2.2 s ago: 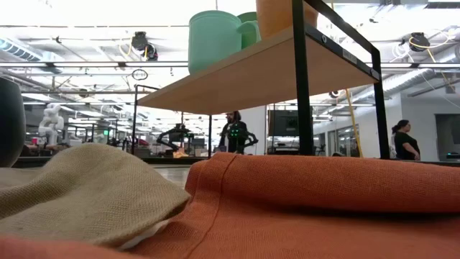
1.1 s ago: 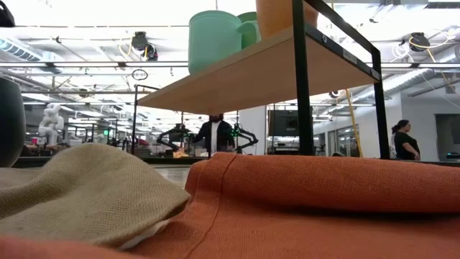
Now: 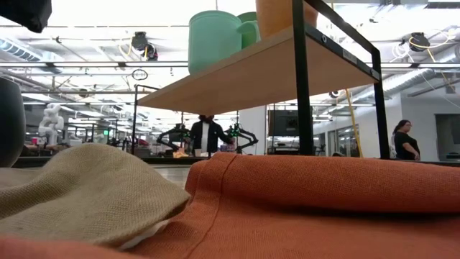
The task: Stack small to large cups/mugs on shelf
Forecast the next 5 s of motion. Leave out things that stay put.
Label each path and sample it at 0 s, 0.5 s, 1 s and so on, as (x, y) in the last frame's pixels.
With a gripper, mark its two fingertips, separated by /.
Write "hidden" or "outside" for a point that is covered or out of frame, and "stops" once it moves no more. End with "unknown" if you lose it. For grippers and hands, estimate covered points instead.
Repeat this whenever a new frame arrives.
black mug: (4, 122) (5, 105) (6, 88) (15, 71) (55, 54) (96, 37) (123, 46) (150, 55) (160, 58) (165, 59) (169, 60)
left gripper: outside outside outside (16, 24)/(10, 27) (62, 15)/(55, 17) (107, 6)/(99, 7) (136, 19)/(129, 20) (166, 31)/(159, 33) (176, 35)/(168, 37) (181, 37)/(173, 39) (186, 39)/(178, 41)

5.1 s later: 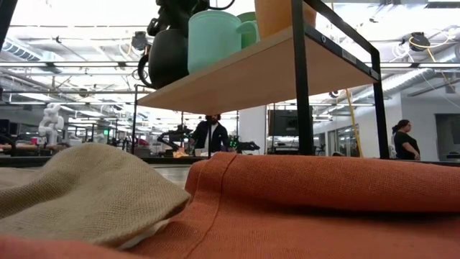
left gripper: (187, 39)/(179, 41) (191, 36)/(176, 40) (195, 34)/(174, 39) outside outside outside outside outside outside outside outside

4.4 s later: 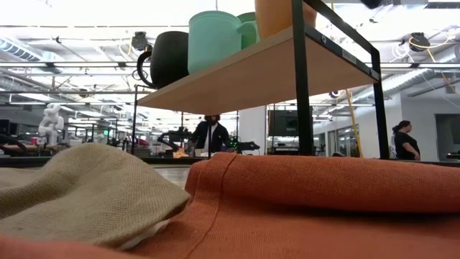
left gripper: outside outside outside outside outside outside (86, 2)/(72, 37) (90, 6)/(81, 51) (96, 34)/(83, 71) (100, 50)/(83, 79) (90, 51)/(83, 83)
right gripper: outside outside (357, 0)/(368, 17) (359, 0)/(372, 30) (373, 0)/(387, 24) (378, 2)/(394, 30) (380, 5)/(399, 39) (371, 17)/(386, 61) (367, 37)/(383, 79) (366, 56)/(385, 91) (366, 56)/(385, 91)

